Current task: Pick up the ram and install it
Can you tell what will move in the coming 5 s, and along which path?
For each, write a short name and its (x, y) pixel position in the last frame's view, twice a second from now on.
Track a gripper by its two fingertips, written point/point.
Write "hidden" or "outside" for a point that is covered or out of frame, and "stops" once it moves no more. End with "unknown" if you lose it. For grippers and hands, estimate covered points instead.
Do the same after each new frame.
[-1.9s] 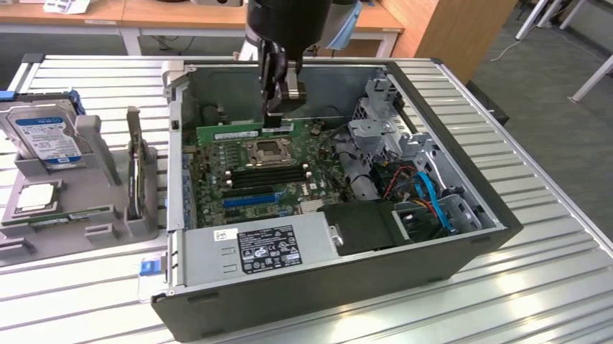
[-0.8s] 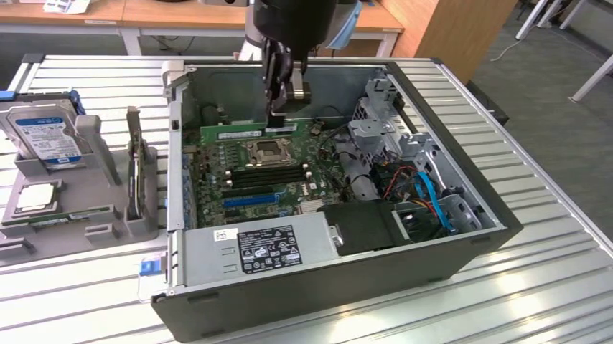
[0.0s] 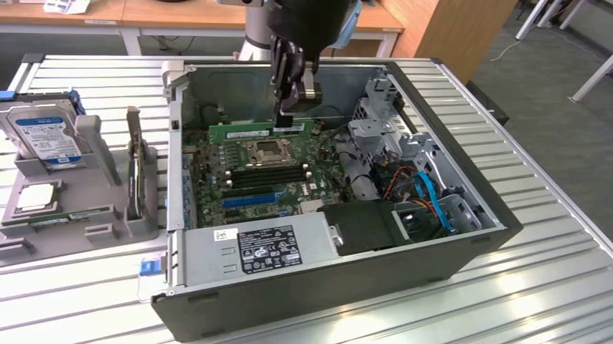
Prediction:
green RAM stick: (259, 130) (259, 130) (259, 130) (261, 130) (266, 129) (269, 128) (269, 126) (270, 125) (271, 123) (271, 120) (270, 116)
black robot gripper: (284, 126)/(284, 122) (284, 126)/(284, 122) (284, 126)/(284, 122) (284, 126)/(284, 122) (289, 125)/(289, 122) (292, 124)/(292, 120) (292, 122)/(292, 119) (293, 121)/(293, 117) (294, 119)/(294, 115) (293, 116)/(293, 112) (292, 112)/(292, 109)

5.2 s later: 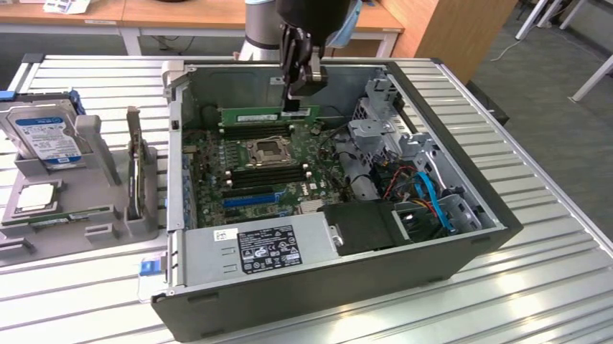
green RAM stick: (270, 116) (269, 113) (268, 109) (267, 106) (266, 102) (265, 99) (265, 99) (265, 100) stops
black robot gripper: (291, 112)/(291, 108) (290, 109)/(290, 105) (289, 105)/(289, 101) (287, 101)/(287, 98) (286, 98)/(286, 95) (284, 95)/(284, 92) (284, 95)/(284, 92) (284, 95)/(284, 92) stops

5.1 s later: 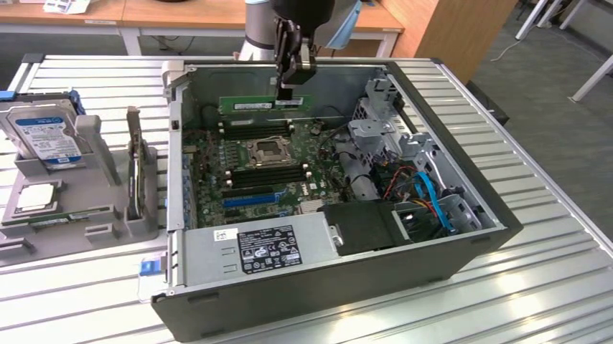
green RAM stick: (265, 105) (265, 107) (265, 109) (264, 111) (264, 114) (264, 117) (264, 118) (268, 118) stops
black robot gripper: (284, 100)/(284, 97) (284, 102)/(284, 99) (284, 104)/(284, 101) (284, 107)/(284, 104) (283, 110)/(283, 107) (283, 112)/(283, 109) (283, 113)/(283, 111) (287, 114)/(287, 111) stops

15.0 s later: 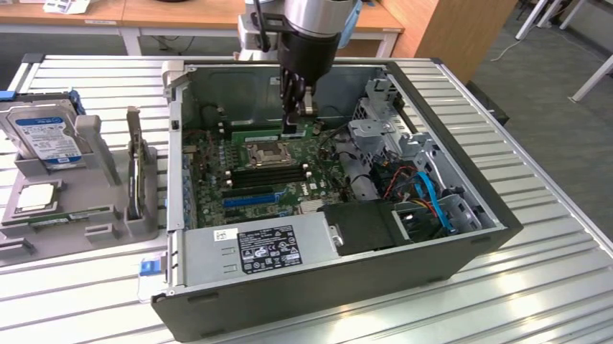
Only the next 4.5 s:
green RAM stick: (271, 138) (271, 139) (270, 140) (270, 141) (269, 143) (269, 145) (269, 147) stops
black robot gripper: (289, 134)/(289, 131) (289, 135)/(289, 132) (289, 136)/(289, 133) (289, 138)/(289, 135) (288, 139)/(288, 136) (288, 141)/(288, 138) (288, 143)/(288, 140) stops

